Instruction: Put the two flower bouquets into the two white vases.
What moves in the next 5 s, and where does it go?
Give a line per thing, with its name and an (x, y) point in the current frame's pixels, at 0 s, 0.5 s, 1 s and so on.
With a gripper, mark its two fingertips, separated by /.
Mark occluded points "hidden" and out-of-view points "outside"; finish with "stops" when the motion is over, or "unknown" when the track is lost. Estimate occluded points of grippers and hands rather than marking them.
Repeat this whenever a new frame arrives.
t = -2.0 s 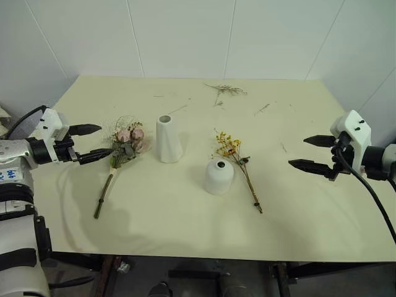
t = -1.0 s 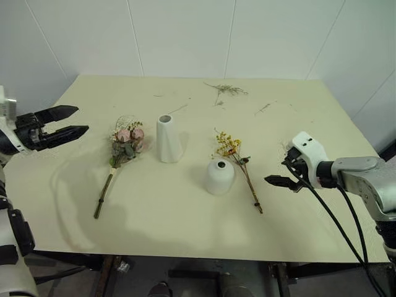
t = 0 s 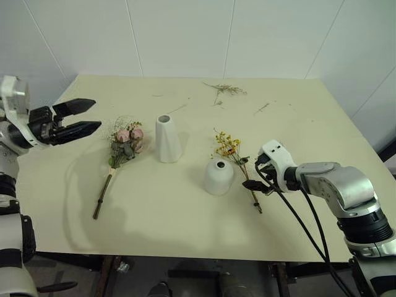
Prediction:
yellow flower bouquet: (236, 161) (236, 161) (237, 159) (236, 158) (237, 152) (254, 108) (245, 52) (216, 56) (204, 66) (204, 76) (204, 86)
left gripper: (97, 101)/(102, 123) (114, 108)/(118, 131) (144, 129)/(140, 159) (151, 135)/(144, 167) (154, 142)/(146, 173) (153, 142)/(146, 173) (142, 138)/(137, 167) (136, 134)/(133, 162) (137, 137)/(134, 163) stops
right gripper: (258, 169)/(242, 184) (257, 171)/(241, 184) (257, 169)/(243, 180) (255, 169)/(241, 178) (253, 166)/(249, 170) (263, 132)/(260, 137) (248, 88)/(245, 90) (222, 95)/(218, 97) (212, 108)/(208, 110) (213, 118)/(209, 121) (213, 129)/(210, 131)

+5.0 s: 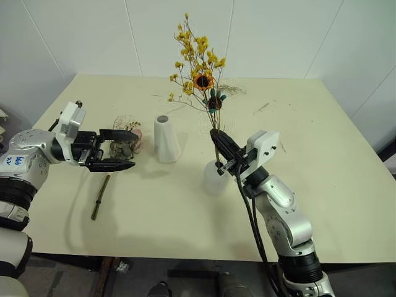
yellow flower bouquet: (204, 86) (207, 97) (209, 111) (200, 125) (188, 136) (183, 140) (187, 136) (196, 127) (206, 118) (205, 125) (201, 137)
left gripper: (139, 137)/(136, 164) (140, 137)/(136, 164) (140, 134)/(137, 162) (141, 133)/(138, 160) (142, 132)/(138, 159) (143, 132)/(140, 159) stops
right gripper: (213, 129)/(210, 131) (216, 134)/(212, 136) (219, 141)/(215, 143) (218, 146)/(212, 150) (220, 144)/(206, 157) (225, 142)/(204, 162) (222, 144)/(206, 162) (221, 147)/(211, 159) (220, 151)/(216, 155) (219, 156)/(214, 159) (220, 155)/(210, 165)

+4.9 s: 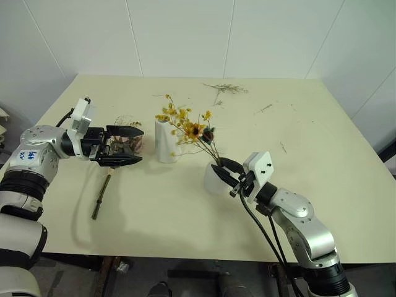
yellow flower bouquet: (198, 137) (213, 135) (207, 137) (204, 137) (203, 137) (207, 138) stops
pink rose bouquet: (121, 156) (121, 156) (121, 156) (121, 156) (121, 156) (125, 155) (125, 155) (124, 155) (124, 154) (121, 121) (121, 55)
left gripper: (144, 133)/(143, 158) (145, 132)/(144, 158) (140, 128)/(140, 154) (132, 119)/(134, 146) (112, 126)/(125, 143) (104, 149)/(122, 159) (111, 159)/(129, 170) (115, 161)/(131, 173) (115, 163)/(123, 170) (116, 138)/(120, 142) (128, 79)/(132, 81)
right gripper: (218, 157)/(210, 164) (227, 148)/(208, 170) (239, 152)/(222, 175) (256, 151)/(240, 175) (270, 143)/(257, 172) (273, 137)/(272, 170) (273, 135)/(276, 168) (276, 129)/(281, 163) (281, 119)/(286, 152) (285, 111)/(287, 142) (287, 113)/(285, 138)

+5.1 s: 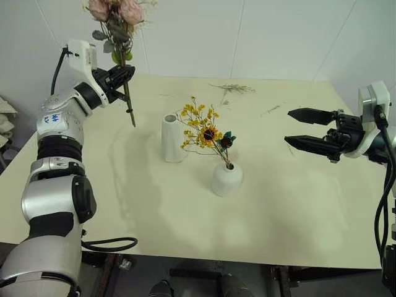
pink rose bouquet: (121, 41) (136, 24) (142, 21) (139, 23) (142, 29) (148, 40) (159, 46) (171, 51) stops
left gripper: (131, 66)/(135, 68) (150, 45)/(153, 48) (161, 37)/(164, 40) (158, 38)/(162, 41) (160, 45)/(163, 49) (165, 59)/(168, 62) (166, 66)/(174, 72) (165, 67)/(181, 79) (166, 72)/(182, 84) (167, 80)/(182, 91) (168, 84)/(183, 92)
right gripper: (287, 113)/(284, 138) (291, 116)/(288, 142) (291, 120)/(286, 147) (289, 123)/(284, 150) (288, 126)/(283, 152) (288, 127)/(282, 153) (288, 127)/(282, 153) (288, 126)/(282, 152) (288, 126)/(281, 152) (287, 128)/(280, 154) (287, 129)/(279, 154)

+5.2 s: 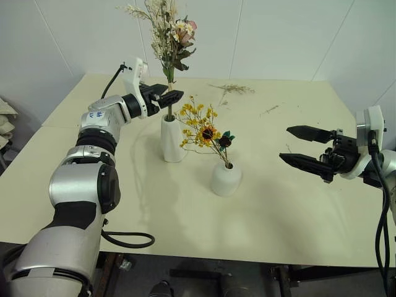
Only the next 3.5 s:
pink rose bouquet: (171, 53) (177, 55) (180, 60) (174, 67) (170, 71) (167, 74) (165, 77) (166, 85)
left gripper: (168, 86)/(184, 92) (173, 88)/(180, 92) (174, 94)/(181, 97) (170, 101)/(176, 104) (167, 103)/(177, 109) (165, 103)/(179, 114) (163, 103)/(181, 118) (161, 102)/(178, 118)

